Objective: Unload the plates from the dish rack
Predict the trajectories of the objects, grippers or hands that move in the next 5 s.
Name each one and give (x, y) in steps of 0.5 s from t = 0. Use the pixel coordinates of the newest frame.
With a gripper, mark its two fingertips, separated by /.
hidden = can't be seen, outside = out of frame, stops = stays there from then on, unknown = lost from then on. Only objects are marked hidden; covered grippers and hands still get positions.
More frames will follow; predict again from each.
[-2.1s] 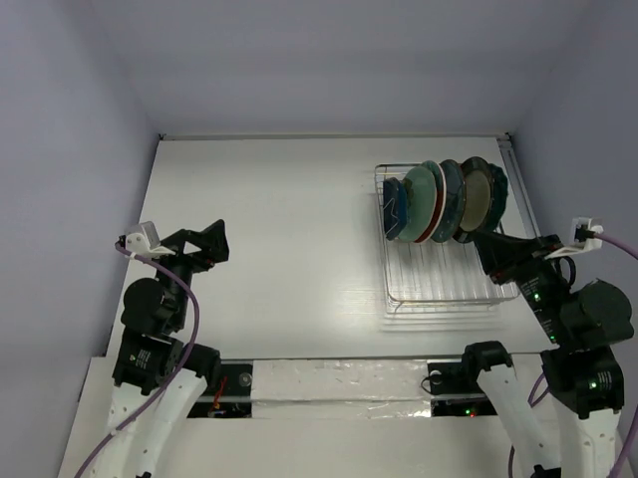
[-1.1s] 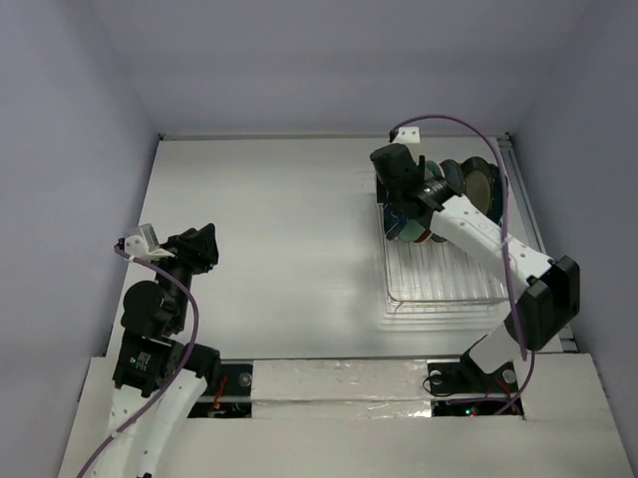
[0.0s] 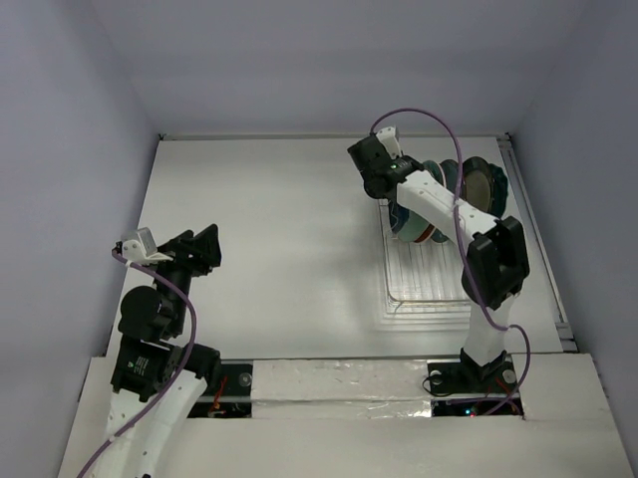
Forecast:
dark blue leaf-shaped dish: (398, 203) (368, 180) (285, 178) (248, 209) (243, 213) stops
light green flower plate: (416, 204) (416, 204) (416, 204) (416, 204) (416, 204) (416, 204) (416, 204) (415, 204) (414, 204) (415, 201) (418, 185)
right gripper: (392, 196)/(399, 196) (369, 177)/(374, 174) (302, 178)/(303, 170) (264, 204)/(267, 193) (254, 207)/(262, 184) (321, 197)/(334, 173) (409, 196)/(424, 188) (415, 205)/(430, 204) (419, 204)/(429, 204) (422, 201)/(429, 201) (432, 187)/(438, 187)

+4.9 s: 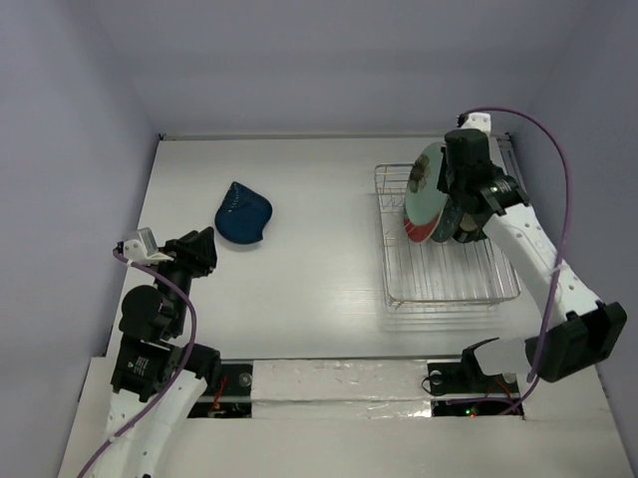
light green flower plate: (427, 184) (361, 201) (297, 270) (297, 271) stops
red and teal floral plate: (425, 201) (425, 201) (425, 201) (425, 201) (425, 201) (425, 201) (425, 201) (425, 201) (425, 201) (428, 202) (430, 171)
right gripper: (439, 188)/(445, 186) (386, 195)/(390, 200) (316, 253)/(323, 257) (316, 256)/(322, 259) (323, 256)/(329, 260) (325, 266)/(332, 270) (343, 245)/(348, 255) (417, 219)/(433, 222) (427, 212)/(440, 212) (433, 209)/(440, 209) (448, 196)/(454, 197)

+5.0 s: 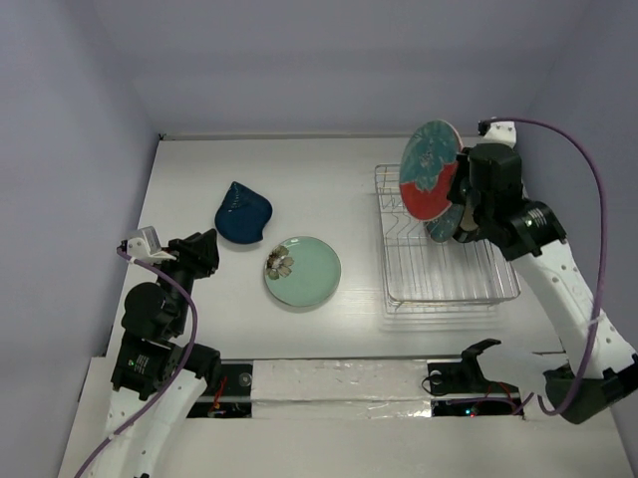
red and teal floral plate: (431, 170) (345, 218) (293, 255) (300, 265) (307, 269) stops
dark teal plate with white specks: (445, 200) (445, 200) (445, 200) (445, 200) (445, 200) (445, 200) (445, 200) (445, 200) (450, 196) (442, 181) (366, 212)
right gripper: (449, 196)/(455, 197) (367, 227)/(374, 230) (316, 254)/(324, 257) (320, 264)/(334, 267) (326, 268)/(347, 271) (356, 255)/(371, 259) (442, 212)/(458, 217) (444, 211)/(460, 212) (450, 206)/(457, 206) (454, 203)/(460, 205) (390, 219)/(396, 224)

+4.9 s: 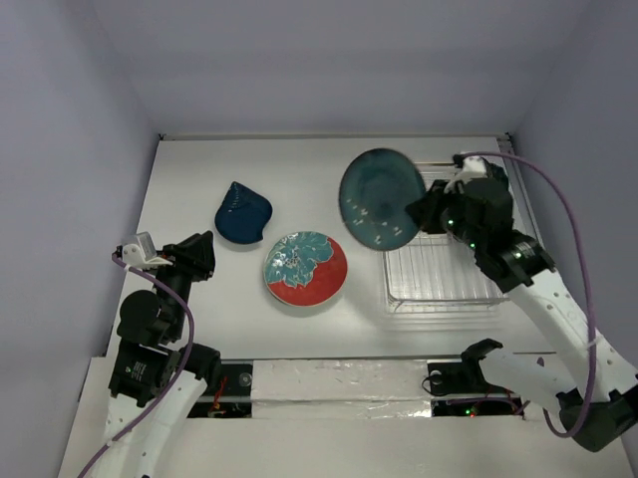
dark teal plate with white specks: (382, 199) (304, 262) (297, 258) (300, 265) (303, 266) (312, 266) stops
right gripper: (406, 208)/(412, 214) (328, 262)/(335, 265) (319, 259)/(327, 262) (322, 265)/(330, 269) (324, 269)/(333, 273) (323, 270)/(346, 271) (329, 276)/(348, 273) (383, 237)/(401, 239) (466, 198)/(484, 206) (472, 193)/(489, 200) (475, 196)/(485, 198)

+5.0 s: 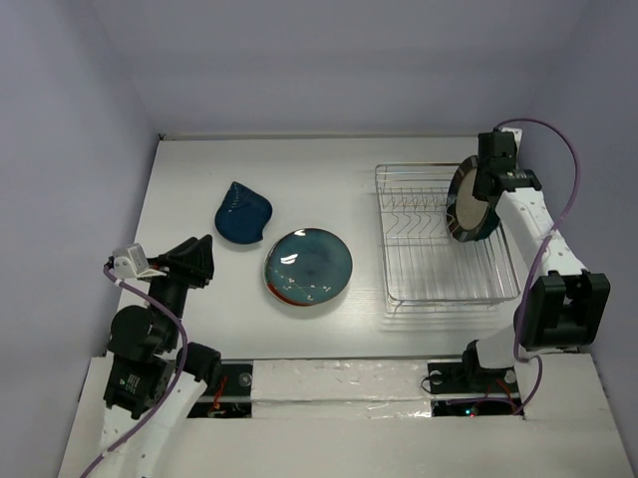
beige plate with dark striped rim: (471, 199) (477, 190) (448, 171) (345, 230) (306, 241) (304, 259) (306, 265) stops
right gripper: (475, 196)/(484, 198) (480, 186)/(487, 187) (473, 179)/(479, 182) (373, 223)/(380, 227) (334, 233)/(342, 237) (330, 251)/(340, 255) (322, 258)/(339, 262) (316, 266)/(335, 265) (320, 263)/(338, 262) (447, 192)/(463, 197) (483, 203)/(498, 207)

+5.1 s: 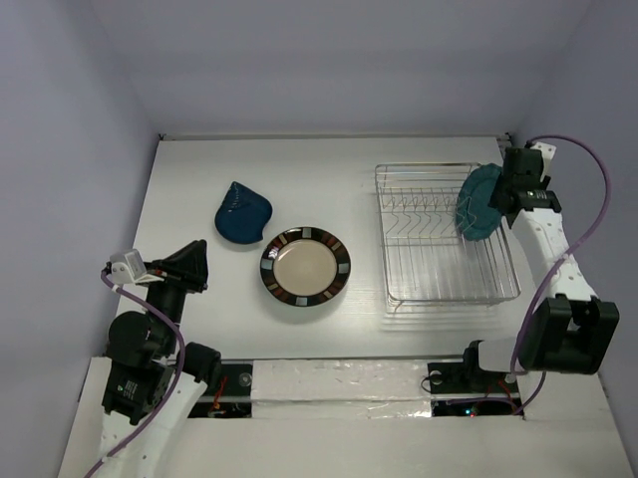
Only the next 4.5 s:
teal scalloped plate: (482, 201) (483, 200) (488, 181) (448, 167) (352, 203) (297, 241) (299, 257) (303, 262) stops
left gripper: (196, 241)/(205, 240) (196, 241)/(205, 240) (196, 241)/(206, 240) (195, 241)/(209, 239) (192, 240)/(216, 236) (190, 240)/(223, 234) (190, 240)/(223, 234) (190, 240)/(224, 234) (189, 239)/(224, 233) (186, 235)/(221, 229)
right gripper: (489, 205)/(505, 209) (486, 206)/(496, 209) (492, 191)/(498, 193) (460, 184)/(466, 187) (374, 215)/(381, 220) (320, 250)/(328, 254) (318, 265)/(329, 269) (311, 271)/(337, 275) (346, 269)/(365, 275) (430, 240)/(443, 268)

